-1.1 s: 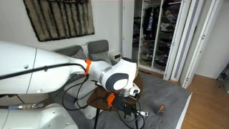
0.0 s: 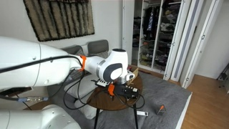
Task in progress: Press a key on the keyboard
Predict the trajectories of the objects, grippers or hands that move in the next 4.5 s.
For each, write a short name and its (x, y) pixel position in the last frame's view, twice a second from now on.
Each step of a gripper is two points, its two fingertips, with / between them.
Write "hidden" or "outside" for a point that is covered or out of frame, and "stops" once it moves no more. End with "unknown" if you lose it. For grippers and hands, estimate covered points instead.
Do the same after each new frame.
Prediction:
gripper: (126, 102)/(114, 100) (127, 94)/(121, 94) (127, 91)/(127, 91) (129, 91)/(129, 91) (129, 91)/(129, 91) (130, 92)/(130, 92) (129, 93)/(129, 93) (130, 93)/(129, 93) (130, 93)/(129, 93) (130, 90)/(129, 90)

